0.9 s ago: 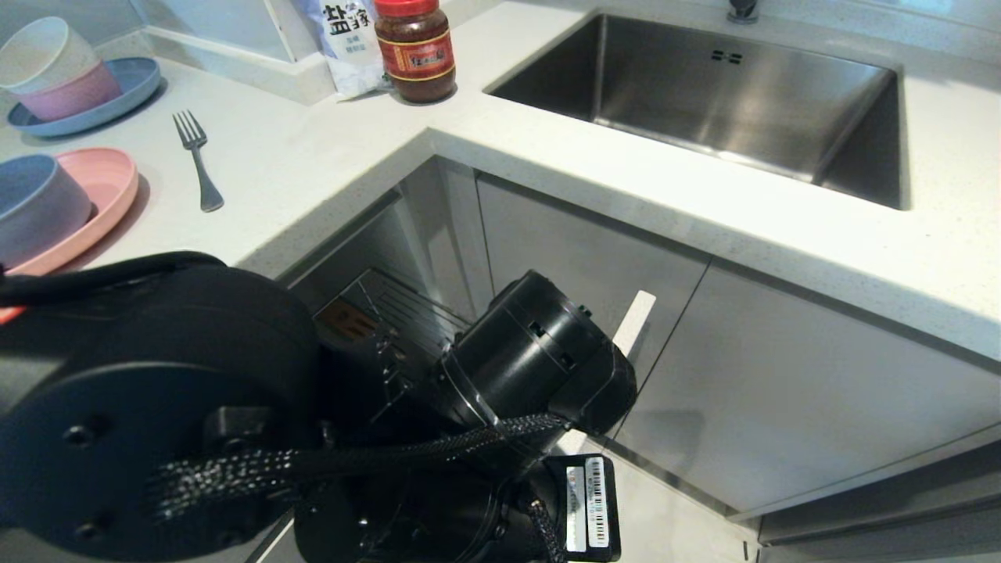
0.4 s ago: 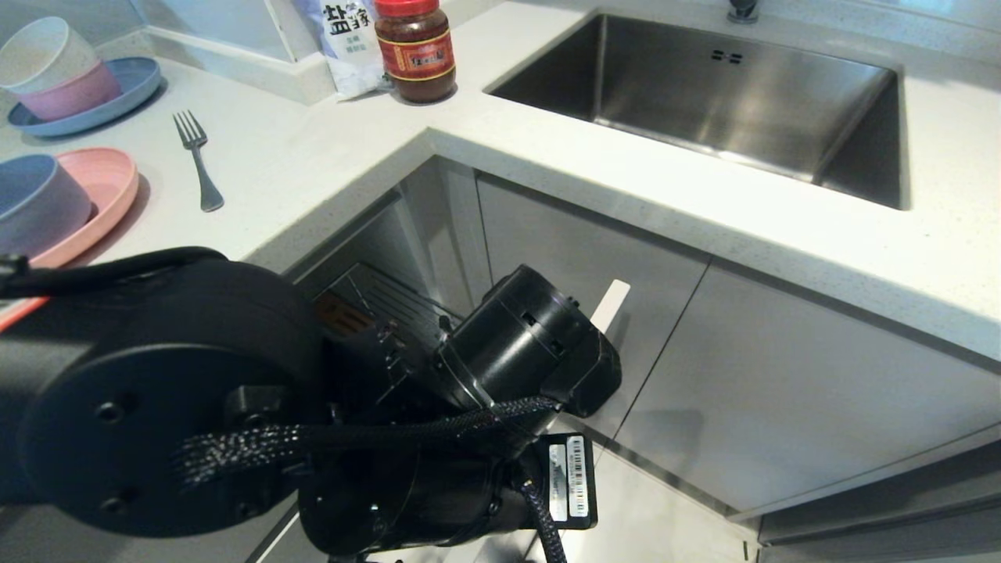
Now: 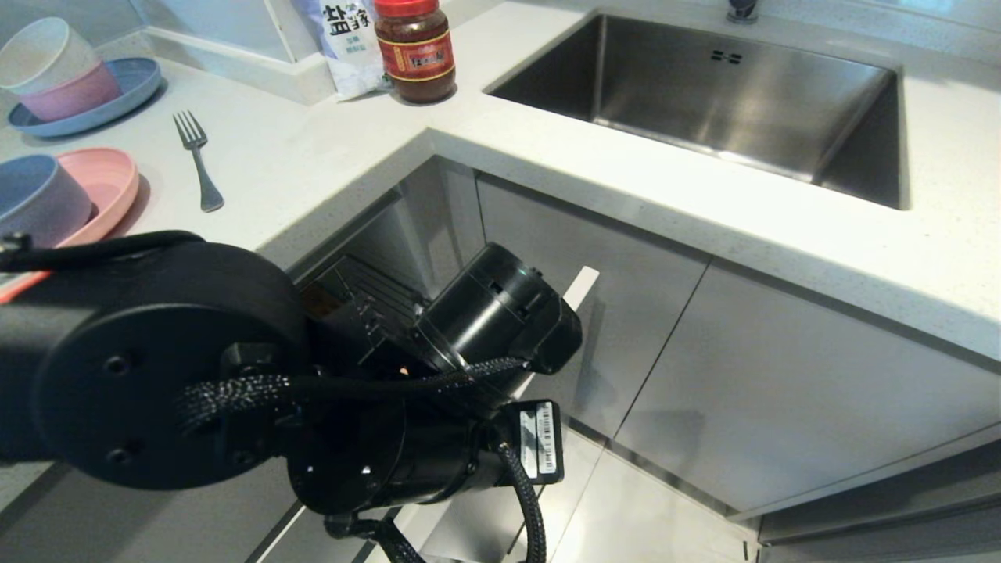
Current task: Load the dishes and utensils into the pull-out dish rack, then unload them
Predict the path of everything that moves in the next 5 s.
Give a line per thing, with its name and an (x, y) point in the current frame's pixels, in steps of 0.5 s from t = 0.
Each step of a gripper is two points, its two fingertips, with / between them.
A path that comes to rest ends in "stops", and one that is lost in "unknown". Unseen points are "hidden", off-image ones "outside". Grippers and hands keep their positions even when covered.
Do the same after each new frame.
pull-out dish rack with gray front panel: (438, 397) (425, 386) (402, 360) (374, 339) (353, 330) stops
robot's left gripper: (523, 447)/(525, 447) (474, 402)/(476, 402) (403, 363)/(405, 363) (328, 337)/(329, 337) (316, 335)/(318, 335) (322, 324)/(324, 324) (235, 249)/(237, 249) outside outside outside outside

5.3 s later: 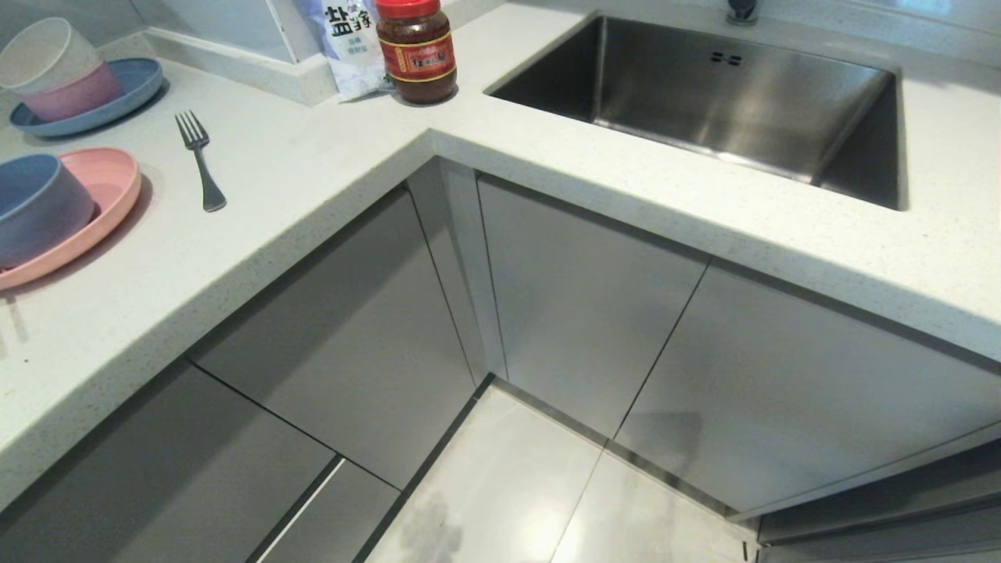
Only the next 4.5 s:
pull-out dish rack with gray front panel: (347, 328) (349, 329) (350, 330) (371, 355) (388, 379) (400, 401) (407, 421) (412, 436) stops

